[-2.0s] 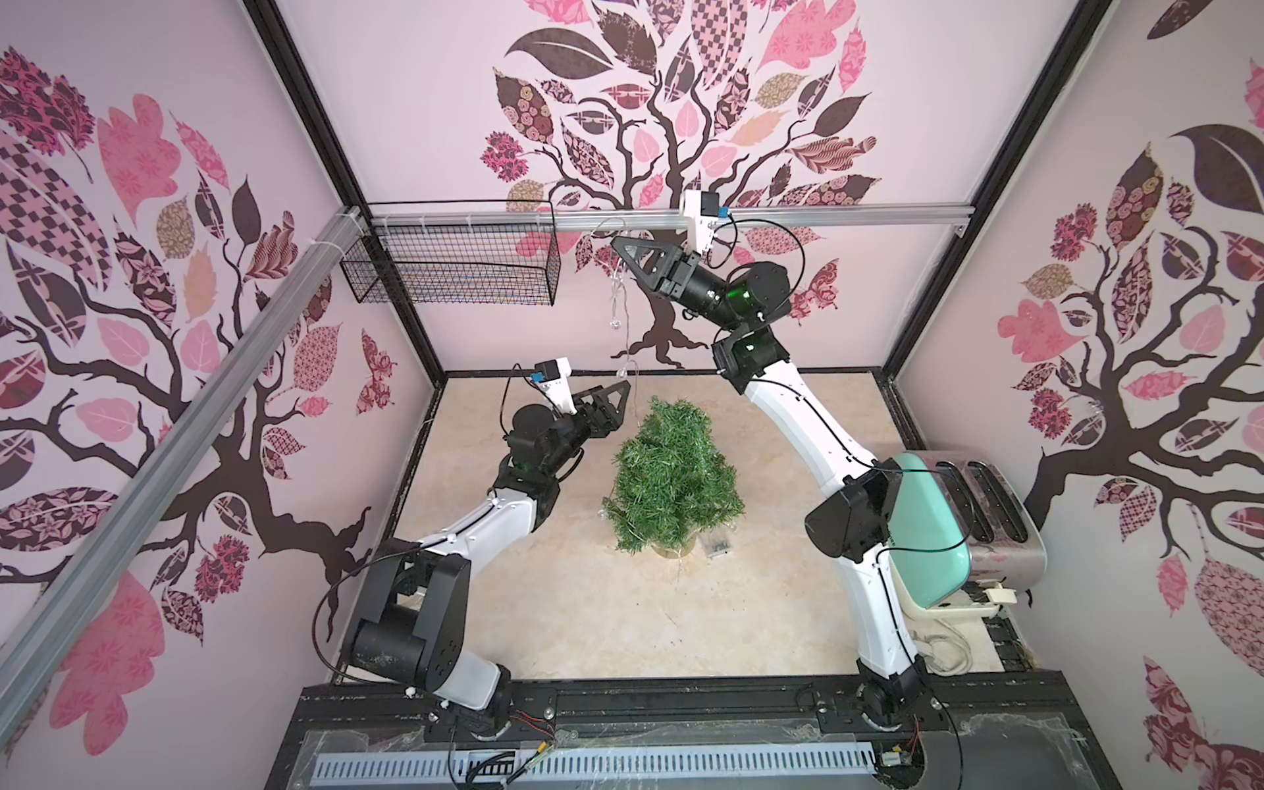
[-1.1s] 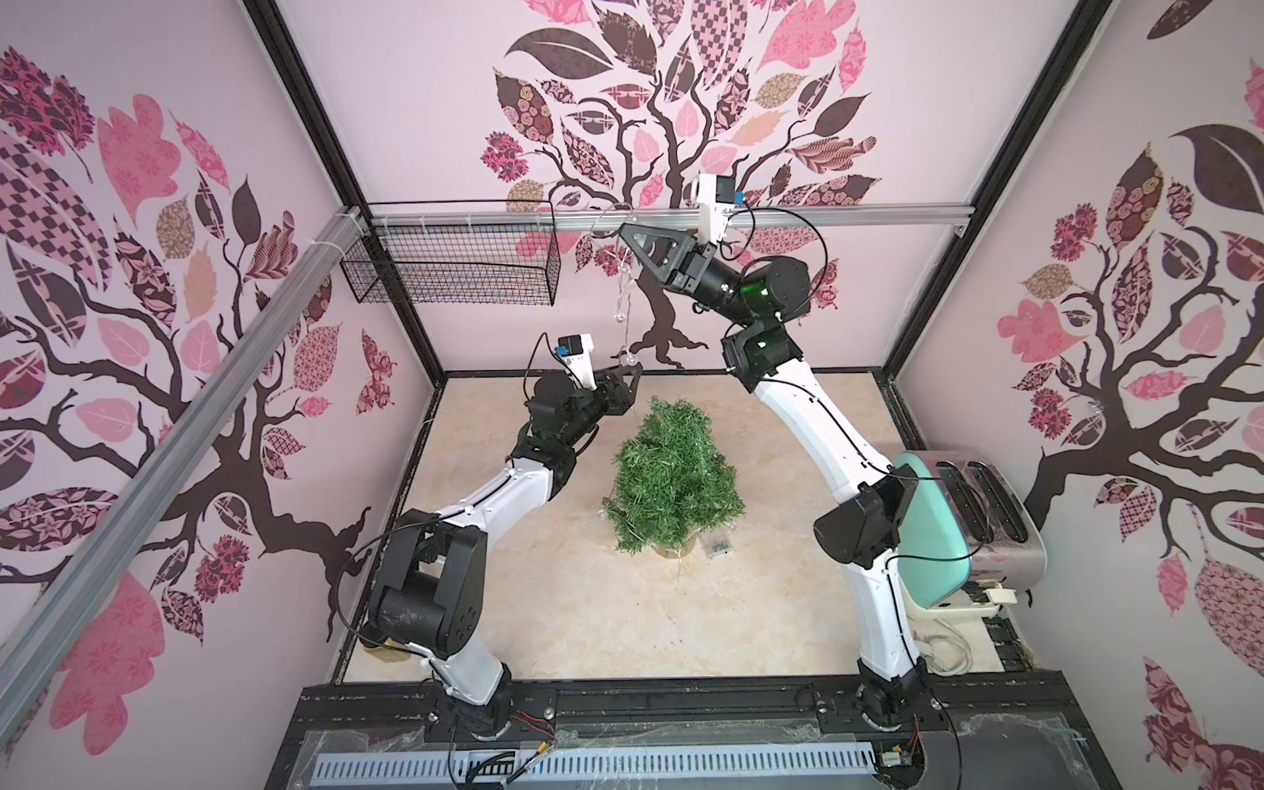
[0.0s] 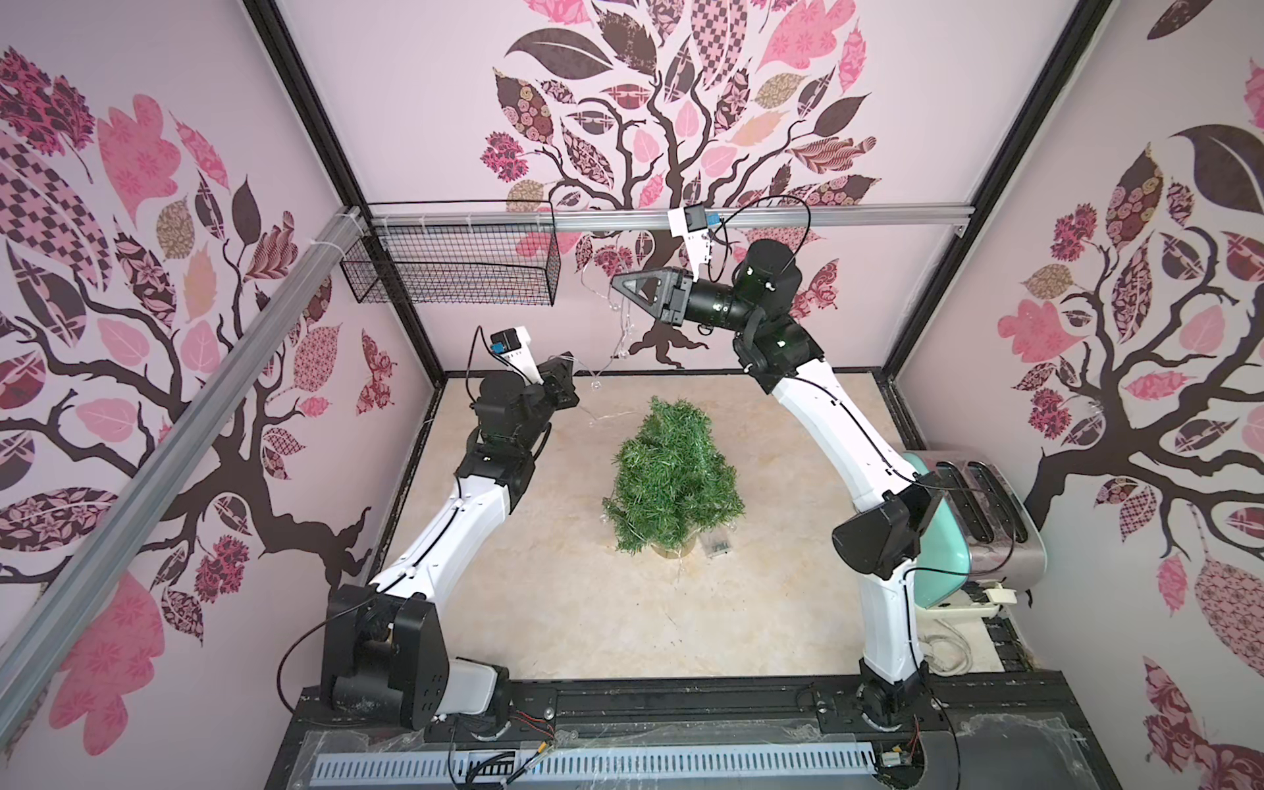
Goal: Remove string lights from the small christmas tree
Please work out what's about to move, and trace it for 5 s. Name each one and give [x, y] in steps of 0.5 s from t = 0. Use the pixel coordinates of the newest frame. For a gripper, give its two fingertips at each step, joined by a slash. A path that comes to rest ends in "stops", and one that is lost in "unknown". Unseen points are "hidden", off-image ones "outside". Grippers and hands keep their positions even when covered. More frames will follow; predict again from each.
clear string lights: [608, 367] [608, 367] [608, 365] [610, 375] [611, 394] [617, 415] [624, 420] [624, 424] [620, 452] [603, 512] [576, 543]
robot's left gripper: [569, 354]/[569, 354] [542, 358]/[542, 358] [512, 355]/[512, 355] [492, 342]/[493, 342] [502, 340]/[502, 340] [527, 314]/[527, 314] [545, 326]/[545, 326] [560, 260]/[560, 260] [547, 299]/[547, 299] [544, 385]/[544, 385] [546, 399]/[546, 399]
robot's right gripper: [613, 280]/[613, 280] [621, 283]/[621, 283] [637, 287]/[637, 287] [657, 300]/[657, 300] [684, 327]/[684, 326] [705, 367]/[705, 366] [709, 416]/[709, 415] [707, 424]/[706, 422] [711, 438]/[711, 437] [673, 502]/[672, 501] [612, 560]/[612, 555]

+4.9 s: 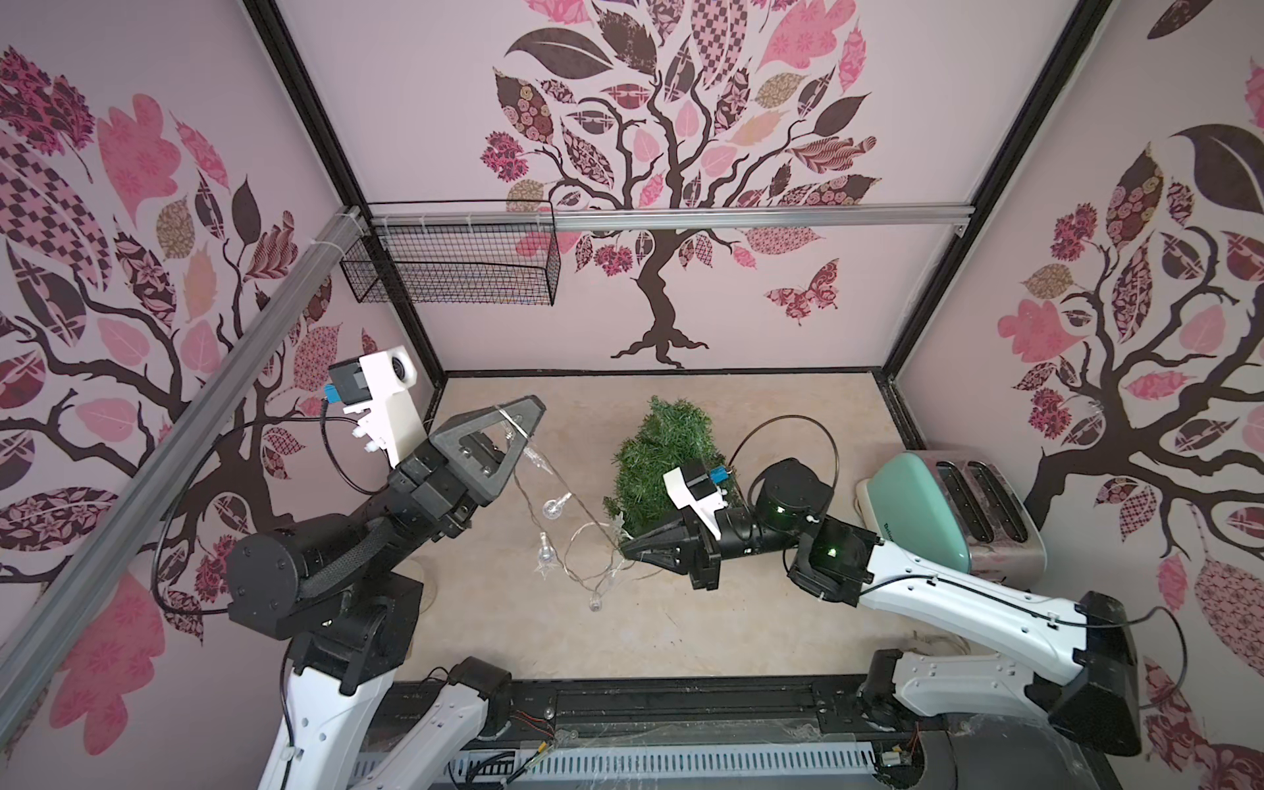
clear string lights: [583, 543] [551, 543] [571, 533] [581, 537] [599, 546] [660, 541] [720, 531] [733, 493] [776, 448] [816, 436] [828, 443]
robot's left gripper: [543, 401]/[543, 401] [544, 387]/[543, 387] [543, 376]/[543, 376] [532, 380]/[532, 380] [566, 379]/[566, 379] [703, 450]/[703, 450] [734, 444]/[734, 444] [783, 411]/[783, 411] [817, 374]/[818, 374] [847, 385]/[848, 386] [856, 413]/[857, 413]
robot's right gripper: [623, 553]/[623, 551] [575, 582]/[573, 553] [545, 573]/[544, 553] [565, 571]/[565, 569] [605, 589]/[604, 587] [659, 569]/[659, 567] [713, 469]/[714, 467] [727, 377]/[728, 375] [772, 317]/[774, 315] [811, 301]/[814, 300] [846, 305]/[848, 304]

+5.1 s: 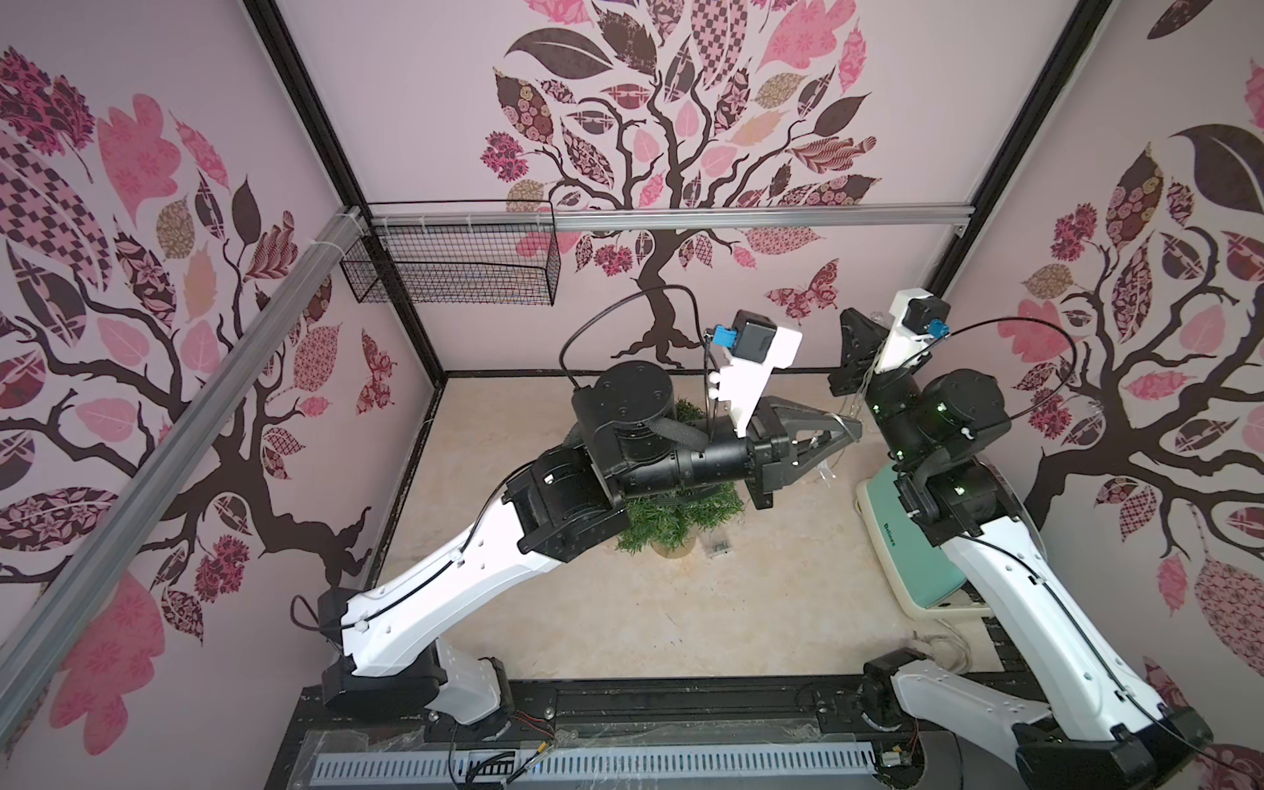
clear string lights: [829, 444] [828, 477] [830, 445] [822, 418] [811, 453] [783, 519] [772, 516] [764, 523] [754, 544] [748, 545] [739, 563]
robot's left gripper: [854, 424]/[855, 424] [846, 461]/[846, 462] [848, 453]/[848, 453] [845, 420]/[845, 420] [847, 442]/[848, 442] [841, 449]/[842, 449] [813, 397]/[813, 397] [831, 444]/[831, 444] [794, 456]/[848, 483] [782, 479]/[837, 507] [756, 524]/[803, 562]
robot's right gripper: [845, 312]/[847, 312] [807, 397]/[808, 397] [832, 281]/[833, 280] [815, 202]/[816, 202] [803, 332]/[804, 332] [778, 443]/[795, 447] [774, 467]/[807, 474] [845, 466]/[874, 478] [891, 436]/[919, 455] [883, 431]/[919, 456] [901, 427]/[938, 455]

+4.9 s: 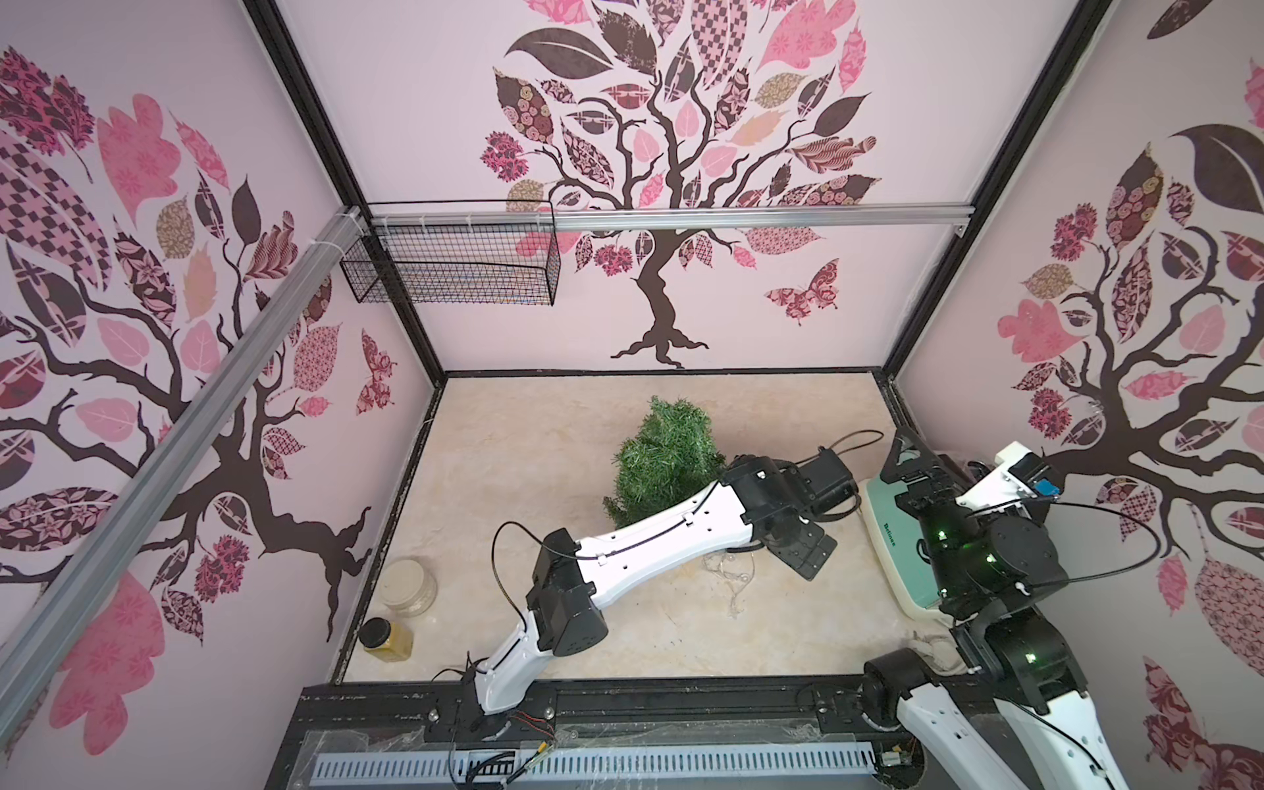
robot's left gripper: [760, 519]/[809, 554] [760, 538]/[788, 592] [757, 512]/[778, 563] [783, 514]/[820, 570] [699, 431]/[760, 471] [519, 395]/[576, 386] [459, 426]/[509, 405] [466, 472]/[512, 464] [476, 492]/[521, 482] [474, 481]/[520, 470] [474, 481]/[520, 470]
robot's right gripper: [901, 427]/[938, 455] [902, 427]/[940, 456] [902, 428]/[941, 456] [896, 424]/[936, 452] [850, 414]/[891, 438] [817, 414]/[860, 433] [791, 418]/[835, 435] [799, 417]/[844, 434] [793, 424]/[839, 439] [791, 431]/[841, 438] [795, 463]/[844, 465]

